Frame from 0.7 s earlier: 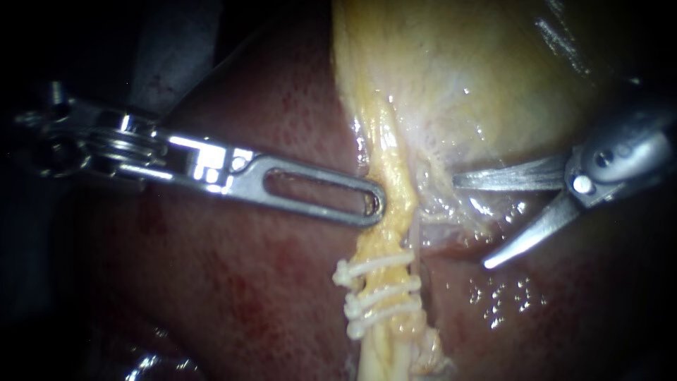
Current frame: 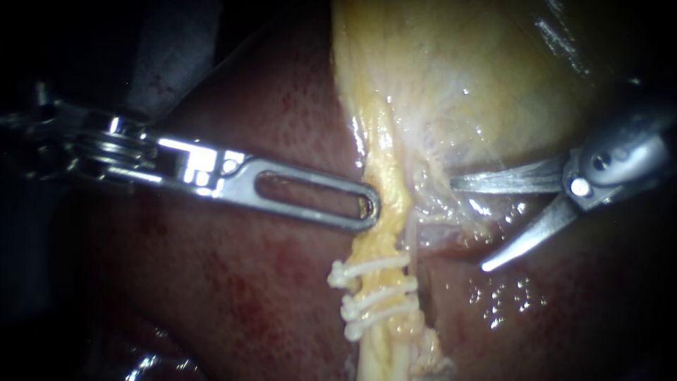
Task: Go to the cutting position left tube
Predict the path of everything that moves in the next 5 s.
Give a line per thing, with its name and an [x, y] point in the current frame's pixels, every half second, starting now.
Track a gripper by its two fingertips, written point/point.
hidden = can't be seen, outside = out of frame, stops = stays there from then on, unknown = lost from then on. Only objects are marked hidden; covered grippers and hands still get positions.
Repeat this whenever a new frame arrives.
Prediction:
yellow duct with white clips: [382, 267] [356, 270] [345, 272] stops
left gripper: [378, 210]/[371, 206] [338, 213]/[331, 210] [322, 214]/[314, 212] [320, 215]/[313, 212] [324, 215]/[315, 212] stops
right gripper: [450, 183]/[483, 269] [431, 188]/[457, 274] [404, 206]/[424, 288] [371, 233]/[387, 308] [350, 225]/[361, 297] [358, 239]/[369, 308] [361, 251]/[367, 318] [357, 248]/[347, 314] [354, 247]/[329, 313] [352, 247]/[324, 311] [350, 248]/[319, 309]

